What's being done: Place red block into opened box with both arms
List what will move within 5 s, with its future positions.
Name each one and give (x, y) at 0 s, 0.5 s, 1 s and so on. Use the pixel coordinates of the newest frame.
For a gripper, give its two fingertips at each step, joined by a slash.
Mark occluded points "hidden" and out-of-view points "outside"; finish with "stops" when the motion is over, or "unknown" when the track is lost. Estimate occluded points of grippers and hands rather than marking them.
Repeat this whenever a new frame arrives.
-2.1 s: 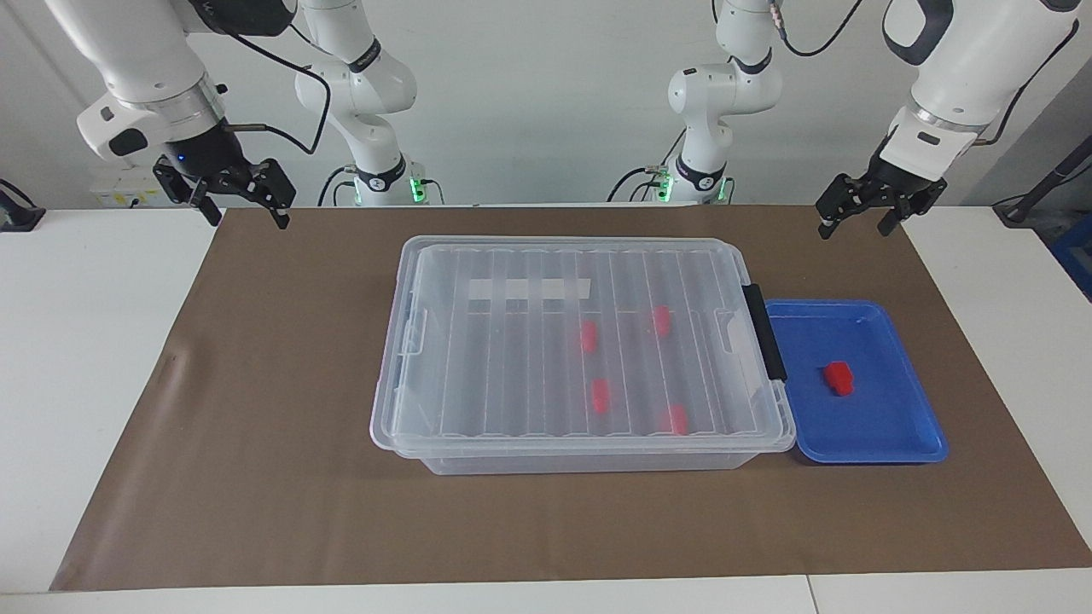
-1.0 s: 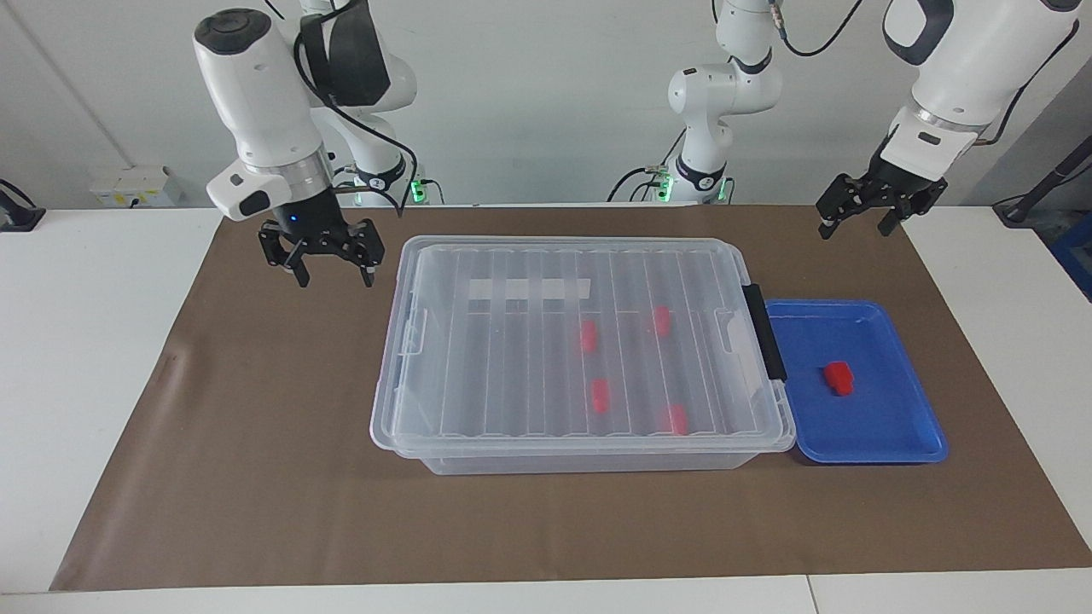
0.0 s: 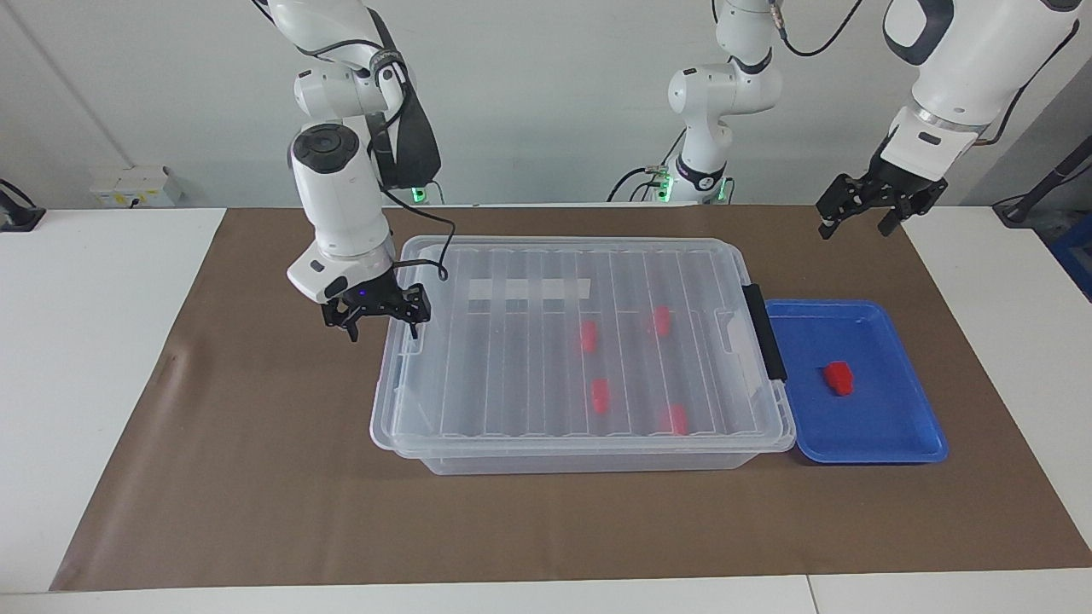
clear plastic lid: (577, 336) (573, 336) (558, 338) (545, 338) (526, 338) (508, 338) (488, 338) (476, 338) (471, 338) (463, 338) (457, 338)
red block: (838, 377) (838, 377) (838, 377) (838, 377) (838, 377) (838, 377) (838, 377) (840, 377) (844, 375) (854, 342) (820, 317)
robot's left gripper: (829, 233)/(884, 230) (830, 233)/(885, 229) (833, 233)/(888, 229) (850, 245)/(905, 239) (877, 296)/(930, 288) (848, 357)/(894, 350) (829, 379)/(873, 372) (831, 381)/(866, 375) (837, 382)/(853, 379) (859, 353)/(876, 349) (816, 313)/(832, 306)
robot's right gripper: (357, 338)/(412, 335) (345, 339)/(402, 337) (326, 340)/(384, 340) (316, 339)/(374, 340) (295, 339)/(353, 342) (278, 339)/(336, 342) (253, 339)/(313, 341) (241, 336)/(300, 340) (238, 330)/(298, 334) (228, 325)/(288, 329) (223, 322)/(283, 326)

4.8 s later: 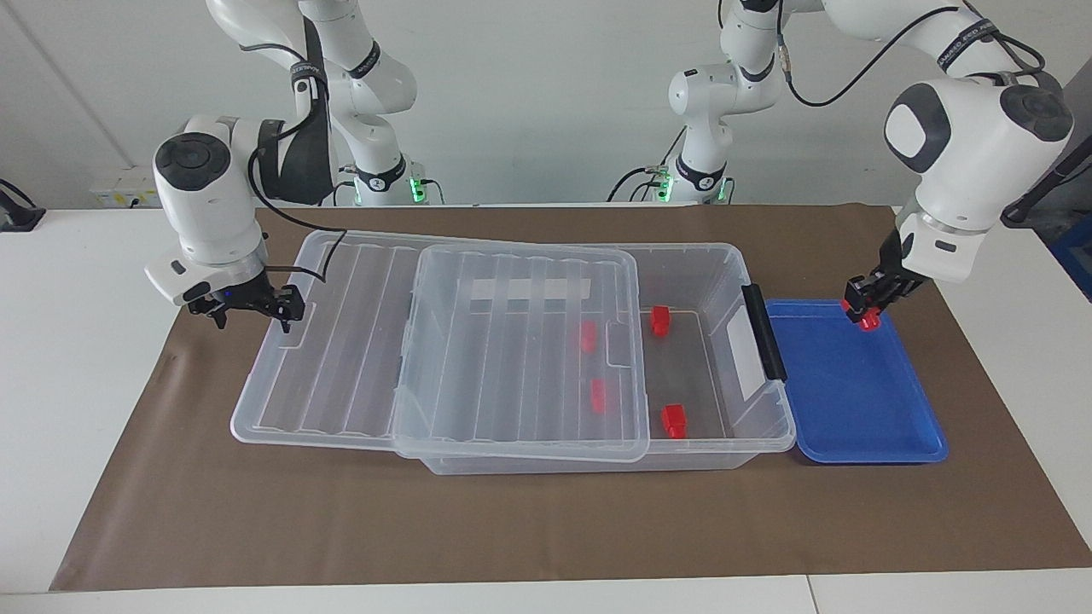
red block: (862, 314) (783, 320) (759, 326) (750, 325) (724, 332) (712, 346) (693, 361) (685, 374) stops
robot's left gripper: (857, 318)/(874, 313) (774, 327)/(790, 320) (753, 330)/(768, 323) (747, 330)/(762, 323) (718, 338)/(733, 332) (707, 354)/(722, 348) (685, 365)/(701, 360) (675, 381)/(690, 376) (675, 384)/(696, 375) (670, 378)/(710, 360) (666, 363)/(706, 341)
robot's right gripper: (224, 324)/(284, 328) (220, 319)/(281, 324) (216, 279)/(278, 284) (213, 251)/(275, 255) (213, 252)/(275, 256) (214, 252)/(276, 256) (214, 252)/(276, 256) (215, 253)/(277, 257) (212, 259)/(273, 263) (211, 266)/(272, 270) (205, 267)/(267, 271)

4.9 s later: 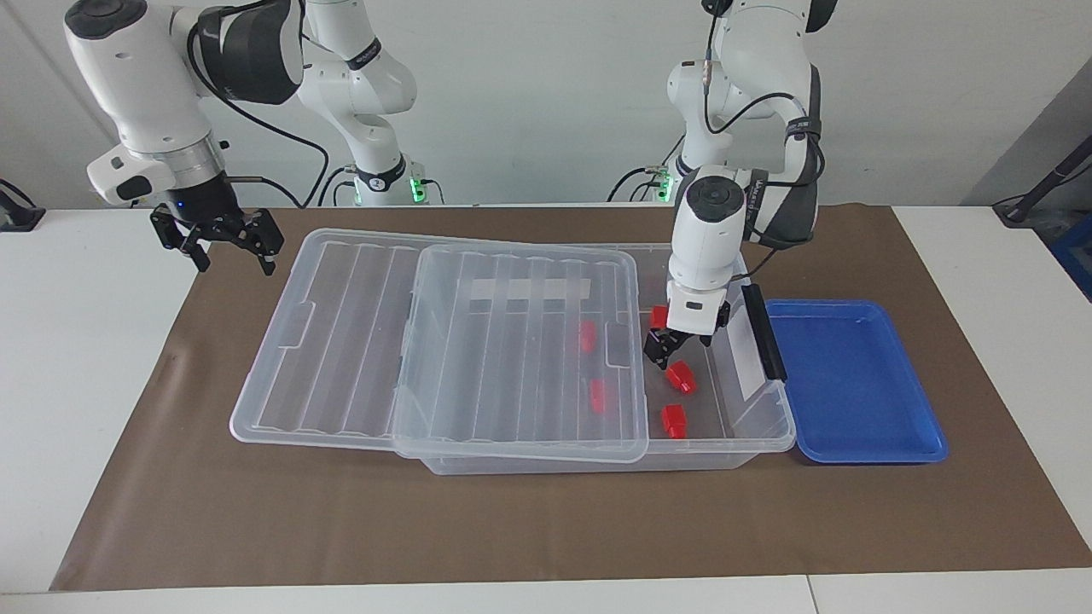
clear plastic lid: (457, 338) (457, 338) (457, 338) (457, 338) (457, 338) (457, 338) (457, 338) (460, 337) (476, 335) (508, 336) (527, 337)
robot's left gripper: (664, 365)/(704, 344) (689, 345)/(729, 319) (743, 326)/(785, 300) (835, 302)/(891, 287) (849, 235)/(905, 223) (821, 234)/(875, 226) (815, 233)/(869, 226) stops
robot's right gripper: (207, 267)/(268, 271) (206, 267)/(267, 271) (196, 271)/(258, 275) (170, 302)/(218, 302) (190, 331)/(190, 331) (188, 390)/(189, 389) (212, 410)/(213, 410) (228, 423)/(228, 423) (258, 429)/(258, 429) (293, 434)/(293, 434) (321, 435)/(321, 435)

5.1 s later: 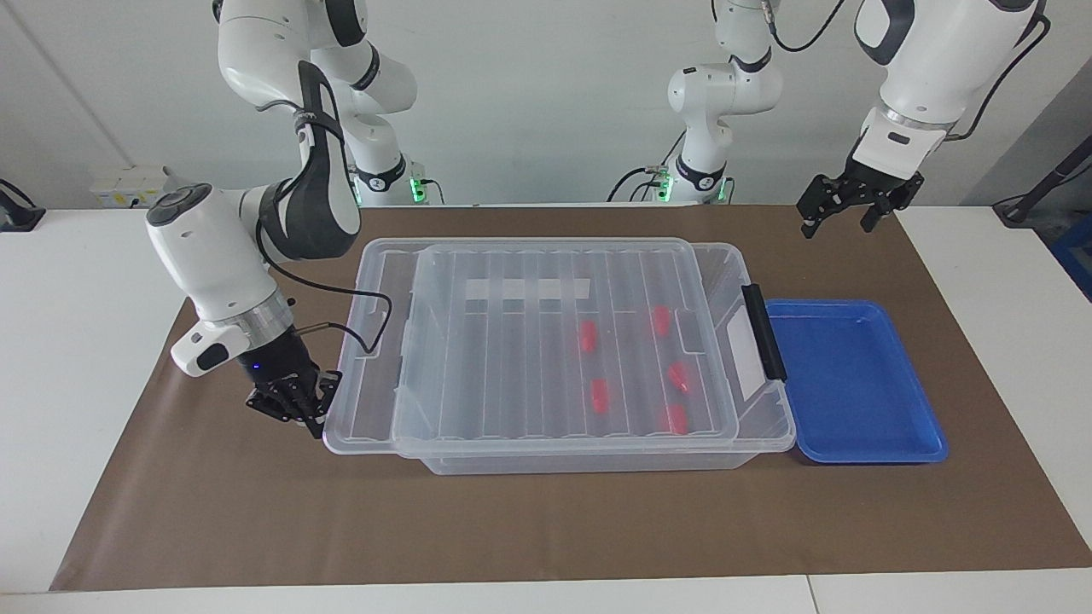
clear plastic lid: (531, 338) (533, 338) (544, 336) (564, 336) (573, 336) stops
robot's right gripper: (321, 434)/(322, 434) (325, 423)/(326, 423) (337, 420)/(337, 420) (366, 416)/(367, 415) (370, 415)/(370, 415) (372, 414)/(372, 414) (372, 414)/(373, 414) (372, 414)/(373, 414) (372, 414)/(372, 414) (284, 364)/(318, 361) (245, 265)/(308, 267)

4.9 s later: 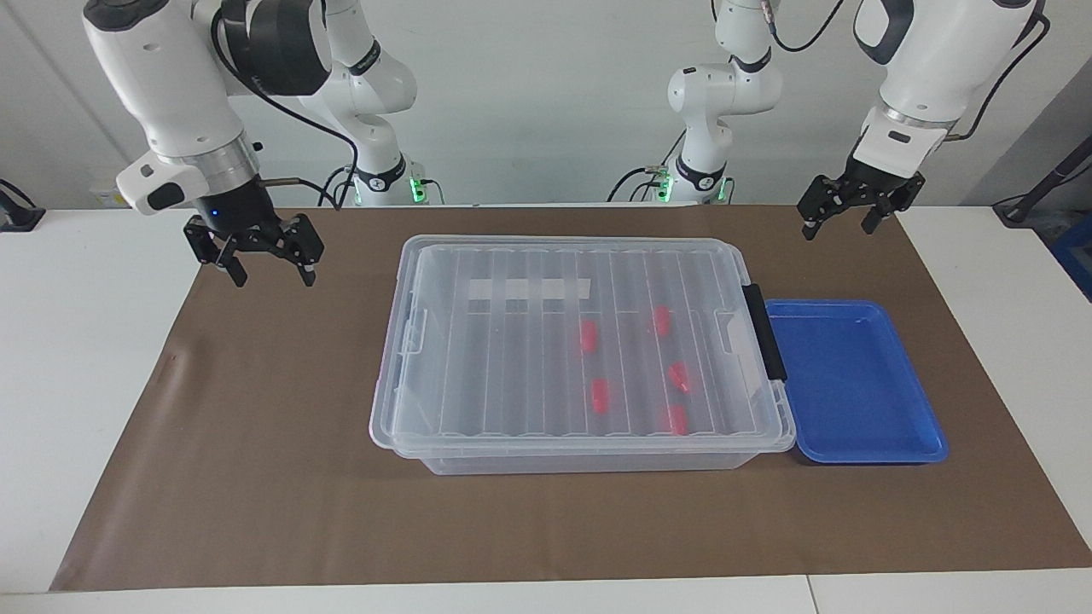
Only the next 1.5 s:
robot's right gripper: (245, 281)/(308, 281) (241, 212)/(302, 218) stops

